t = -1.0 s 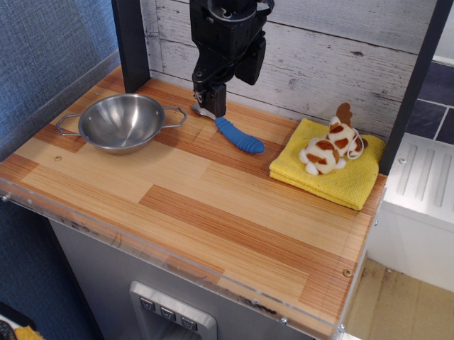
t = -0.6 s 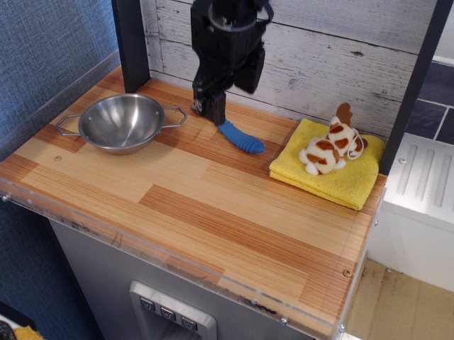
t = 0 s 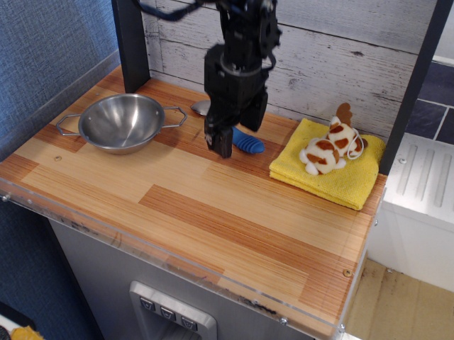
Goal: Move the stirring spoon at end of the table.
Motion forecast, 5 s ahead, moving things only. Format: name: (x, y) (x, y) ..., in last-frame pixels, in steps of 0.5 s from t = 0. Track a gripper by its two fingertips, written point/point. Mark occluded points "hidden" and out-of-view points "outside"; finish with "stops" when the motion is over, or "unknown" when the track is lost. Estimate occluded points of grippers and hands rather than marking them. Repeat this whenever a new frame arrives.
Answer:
blue-handled metal spoon: (229, 130) (229, 129) (228, 128) (228, 128) (228, 115) (227, 92) (192, 96) (160, 160) (172, 202) (174, 205) (175, 205)
black robot gripper: (225, 157)/(253, 130) (242, 157)/(267, 134) (248, 154)/(261, 140) (247, 154)/(261, 140) (248, 142)/(263, 127) (249, 119)/(265, 104) (219, 128)/(236, 109) (185, 195)/(204, 173) (197, 234)/(214, 212) (202, 239)/(218, 209) (197, 249)/(222, 209)

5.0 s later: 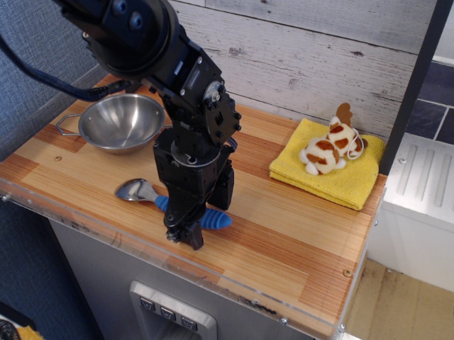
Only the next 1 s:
black robot gripper: (197, 249)/(222, 209) (194, 213)/(225, 172) (195, 181)/(230, 137)

